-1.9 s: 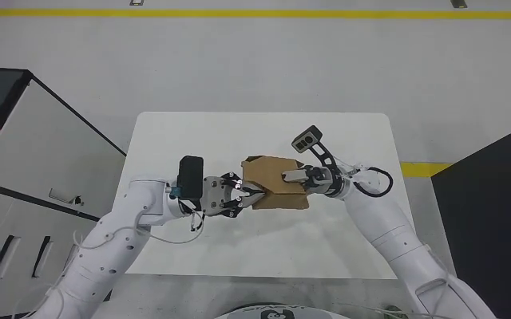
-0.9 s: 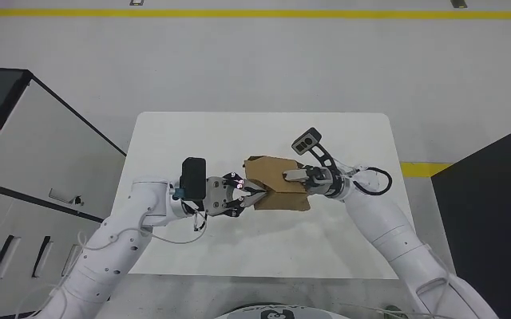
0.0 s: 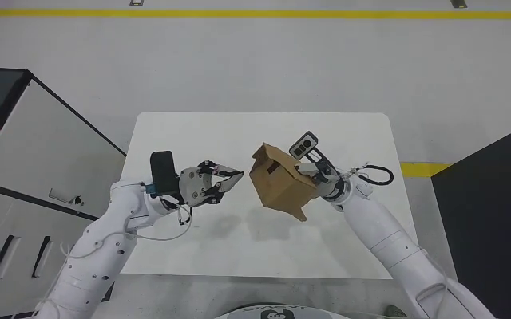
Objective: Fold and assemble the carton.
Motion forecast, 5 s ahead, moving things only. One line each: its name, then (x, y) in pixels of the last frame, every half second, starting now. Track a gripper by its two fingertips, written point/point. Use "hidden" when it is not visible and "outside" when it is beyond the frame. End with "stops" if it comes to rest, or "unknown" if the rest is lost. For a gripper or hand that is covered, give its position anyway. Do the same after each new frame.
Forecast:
brown cardboard carton: (283, 181) (279, 191) (278, 195) (278, 195) (283, 189) (298, 186) (304, 185) (300, 185) (296, 185) stops
robot's left gripper: (244, 172)/(244, 172) (240, 167)/(240, 168) (257, 136)/(257, 137) (257, 136)/(257, 136) (257, 136)/(257, 136) (257, 136)/(257, 136) (254, 138)/(254, 139) (261, 142)/(261, 143) (269, 150)/(269, 151) (276, 160)/(276, 160) (281, 165)/(281, 166)
robot's right gripper: (292, 173)/(292, 174) (286, 181)/(286, 181) (286, 185)/(285, 185) (286, 185)/(285, 185) (291, 180)/(291, 180) (313, 177)/(313, 178) (313, 177)/(313, 178) (306, 177)/(306, 178) (304, 177)/(303, 178) stops

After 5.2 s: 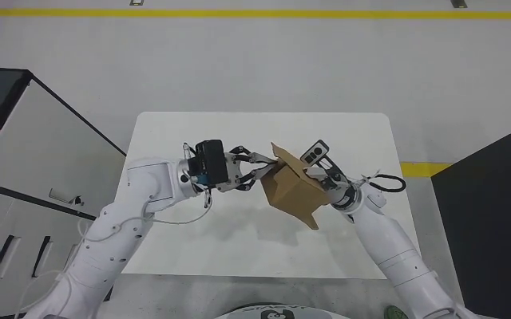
robot's left gripper: (279, 161)/(279, 162) (280, 162)/(280, 163) (276, 152)/(276, 153) (280, 159)/(280, 160) (283, 168)/(283, 168) (283, 171)/(283, 171) (280, 168)/(280, 169) (283, 169)/(283, 169) (287, 163)/(287, 164) stops
robot's right gripper: (300, 176)/(299, 177) (299, 174)/(299, 175) (300, 172)/(300, 172) (300, 170)/(299, 171) (298, 171)/(297, 172) (296, 173)/(295, 173) (294, 173)/(294, 174) (294, 172)/(294, 173) (295, 165)/(295, 166) stops

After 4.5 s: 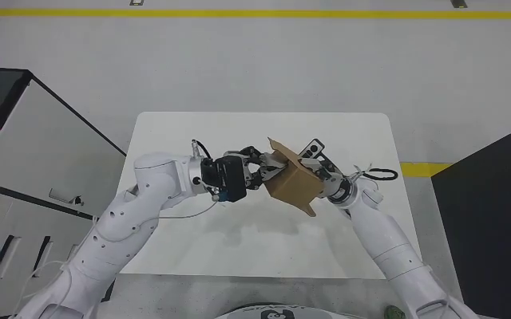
robot's left gripper: (287, 163)/(288, 164) (288, 165)/(288, 166) (275, 151)/(275, 152) (268, 139)/(268, 139) (277, 149)/(277, 149) (281, 162)/(281, 162) (281, 163)/(281, 164) (281, 163)/(281, 164) (286, 169)/(286, 170) (290, 177)/(290, 177) (293, 179)/(293, 180)
robot's right gripper: (295, 166)/(295, 167) (295, 167)/(295, 167) (299, 165)/(299, 165) (293, 171)/(293, 171) (298, 168)/(297, 168) (300, 167)/(299, 168) (305, 168)/(305, 168) stops

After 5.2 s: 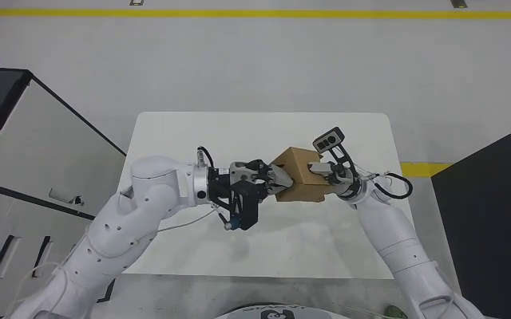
brown cardboard carton: (301, 175) (301, 174) (301, 174) (303, 174) (304, 174) (305, 173) (305, 170) (305, 168) (307, 166) (315, 153) (323, 137)
robot's left gripper: (294, 180)/(294, 180) (297, 180)/(297, 181) (297, 176)/(297, 176) (286, 169)/(286, 170) (273, 157)/(274, 159) (211, 109)/(231, 176) (166, 104)/(194, 176) stops
robot's right gripper: (304, 171)/(303, 171) (304, 171)/(303, 171) (303, 170)/(302, 171) (309, 173)/(308, 174) (314, 171)/(313, 171) (315, 171)/(314, 171) (315, 171)/(314, 171) (301, 168)/(301, 169) (290, 177)/(291, 177) (304, 163)/(304, 163) (307, 155)/(308, 155)

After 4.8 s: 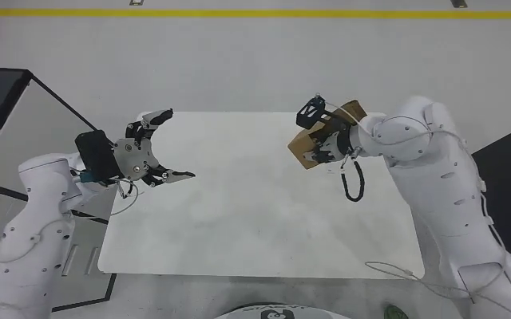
brown cardboard carton: (325, 137) (320, 138) (315, 138) (307, 147) (299, 154) (295, 158) (290, 163) (286, 168) stops
robot's right gripper: (307, 155)/(308, 155) (307, 156)/(307, 156) (302, 159)/(302, 158) (298, 164)/(298, 164) (299, 173)/(299, 172) (296, 175)/(296, 174) (293, 181)/(293, 180) (288, 184)/(288, 183) (288, 198)/(285, 169) (284, 196)/(284, 150) (280, 198)/(284, 152)

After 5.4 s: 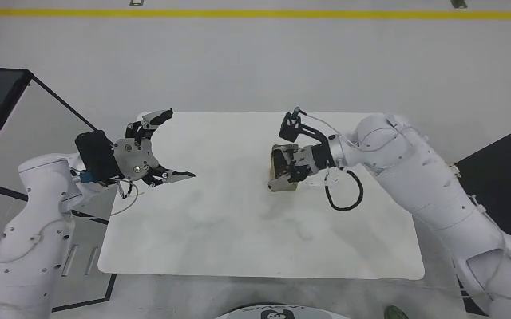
robot's left gripper: (167, 106)/(195, 178) (167, 106)/(195, 178) (167, 106)/(195, 178) (169, 106)/(196, 179) (208, 123)/(225, 182) (232, 154)/(232, 155) (239, 156)/(239, 156) (241, 152)/(241, 152) (244, 153)/(244, 153) (245, 154)/(245, 154) (254, 164)/(254, 164)
robot's right gripper: (270, 189)/(279, 157) (275, 181)/(281, 160) (321, 161)/(317, 160) (335, 164)/(328, 164) (335, 164)/(328, 164) (335, 164)/(328, 164) (335, 164)/(328, 164) (335, 164)/(328, 164) (328, 162)/(326, 165) (316, 164)/(316, 164) (307, 171)/(307, 172)

